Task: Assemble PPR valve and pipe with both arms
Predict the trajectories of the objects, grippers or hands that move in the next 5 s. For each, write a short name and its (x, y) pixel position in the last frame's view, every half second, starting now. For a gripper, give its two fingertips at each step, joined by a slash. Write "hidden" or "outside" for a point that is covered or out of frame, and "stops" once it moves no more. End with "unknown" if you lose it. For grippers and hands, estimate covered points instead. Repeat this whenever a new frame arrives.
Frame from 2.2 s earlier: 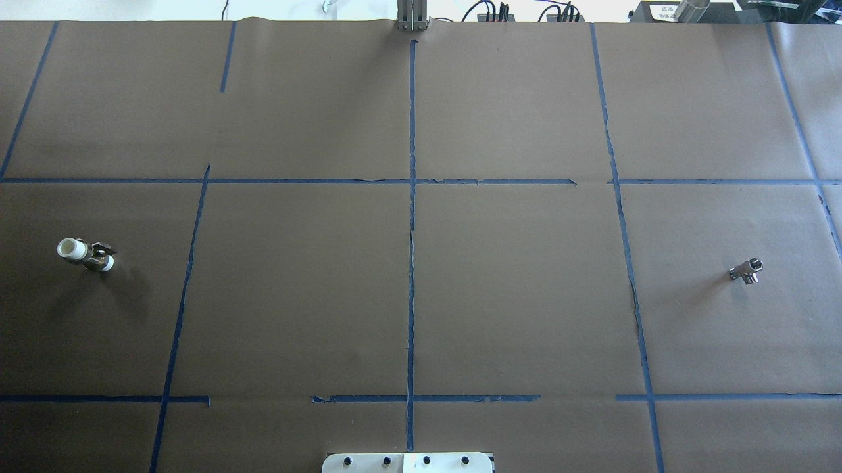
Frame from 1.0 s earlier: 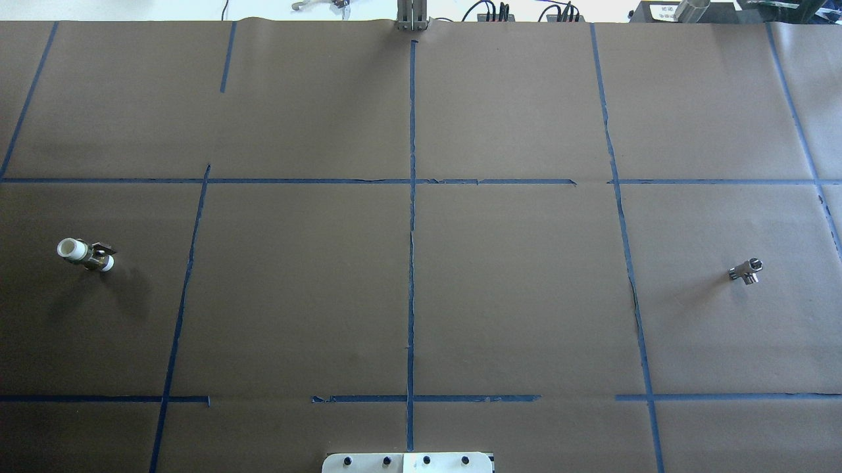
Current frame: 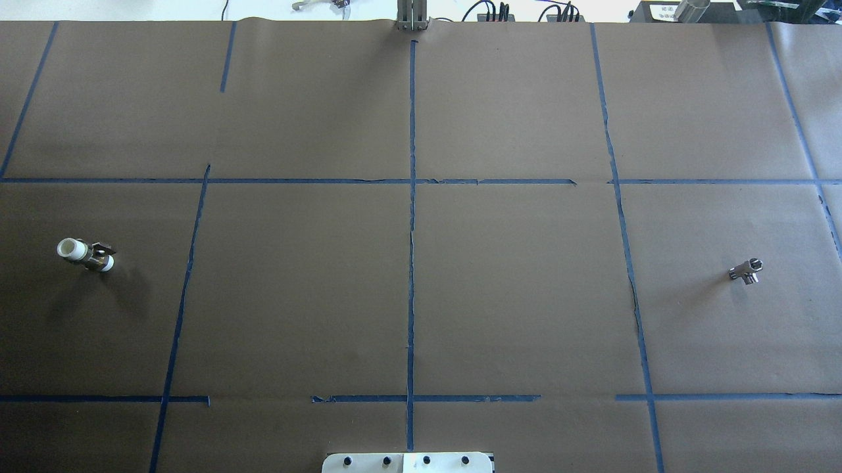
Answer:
white-ended PPR valve: (86, 255) (86, 255) (86, 255) (86, 255) (86, 255) (86, 255) (86, 255) (86, 255) (89, 254) (125, 237) (199, 221)
robot's left gripper: outside outside outside (20, 241)/(66, 249) (42, 248)/(88, 258) (50, 248)/(95, 260) (62, 247)/(96, 257) (66, 248)/(93, 255) (69, 250)/(88, 255) (82, 240)/(100, 244) (177, 213)/(197, 214)

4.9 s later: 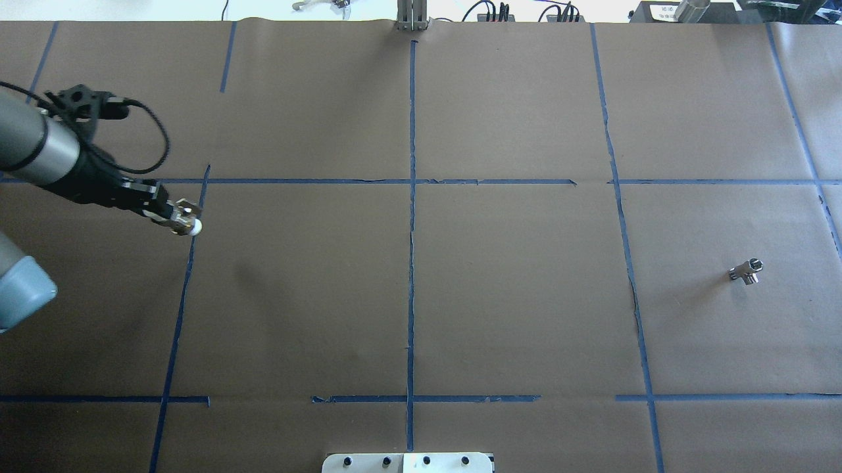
white-ended PPR valve: (172, 214) (302, 248) (399, 252) (416, 251) (412, 252) (411, 254) (409, 256) stops
robot's left gripper: (150, 214)/(169, 216) (286, 243)/(306, 243) (386, 251)/(406, 249) (407, 249)/(428, 247) (402, 250)/(422, 248) (400, 252)/(420, 250) (400, 256)/(420, 254) (402, 258)/(422, 256) (401, 259)/(421, 257) (391, 258)/(433, 254) (386, 256)/(440, 251)

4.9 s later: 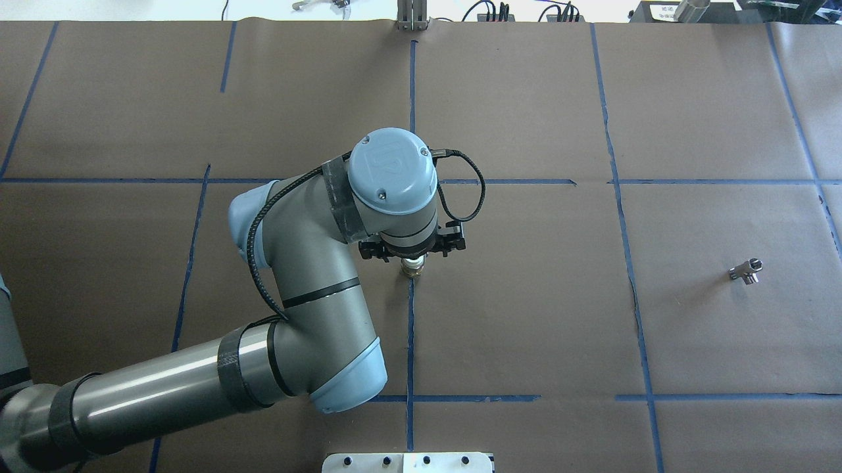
chrome pipe fitting: (746, 271) (746, 271) (746, 271) (746, 271) (746, 271) (746, 271) (746, 271) (717, 262) (593, 231) (477, 218) (427, 219)
robot's left gripper: (388, 256)/(441, 251) (346, 267)/(400, 262) (311, 275)/(366, 270) (298, 280)/(353, 275) (297, 279)/(353, 274) (297, 279)/(352, 274) (297, 279)/(352, 274) (297, 278)/(353, 272) (284, 281)/(341, 276) (277, 284)/(334, 279) (276, 285)/(334, 280)
robot's right gripper: outside (834, 260)/outside (749, 257)/(795, 250) (719, 263)/(765, 257) (719, 271)/(763, 265) (721, 275)/(758, 270) (730, 275)/(745, 274) (714, 260)/(729, 258) (581, 234)/(596, 237) (463, 211)/(479, 218) (415, 218)/(431, 225)

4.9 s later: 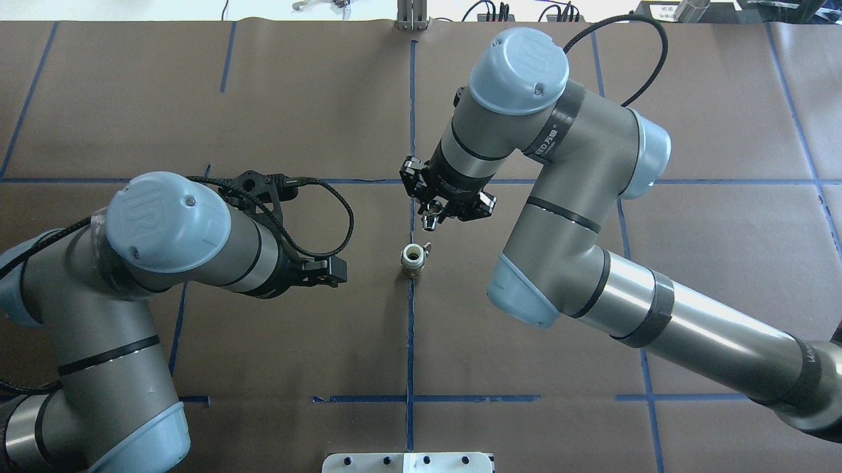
chrome pipe fitting: (429, 215) (417, 232) (414, 244) stops
robot's left gripper: (276, 285)/(334, 280) (277, 286)/(334, 281) (276, 286)/(334, 281) (276, 286)/(334, 281) (276, 286)/(334, 281) (276, 286)/(334, 281) (276, 286)/(334, 281) (275, 285)/(332, 280) (251, 278)/(309, 276) (169, 259)/(228, 264) (41, 227)/(99, 240)
robot's right gripper: (421, 213)/(437, 221) (406, 230)/(422, 237) (403, 241)/(418, 248) (402, 246)/(418, 253) (403, 247)/(419, 254) (404, 248)/(420, 255) (397, 246)/(428, 260) (393, 239)/(437, 259) (469, 221)/(521, 245) (607, 210)/(661, 223) (755, 208)/(808, 208)

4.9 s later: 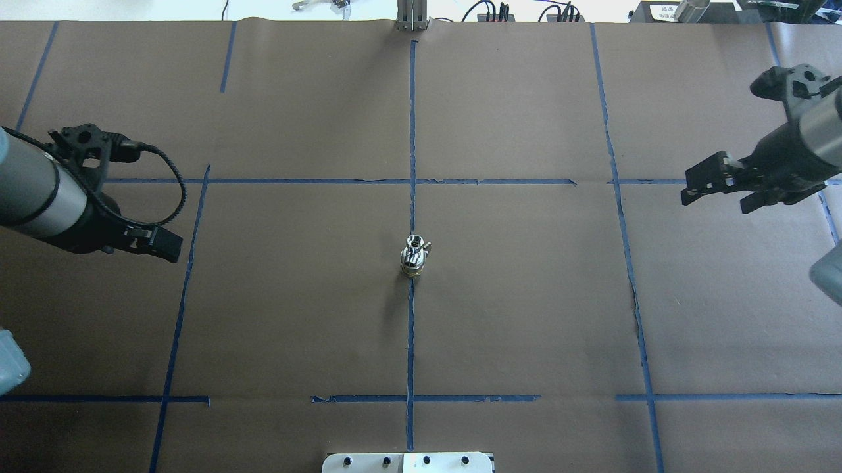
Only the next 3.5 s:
robot's left gripper: (69, 234)/(127, 246) outside outside outside outside outside outside outside
robot's right gripper: (726, 206)/(779, 209) outside outside outside outside outside outside outside

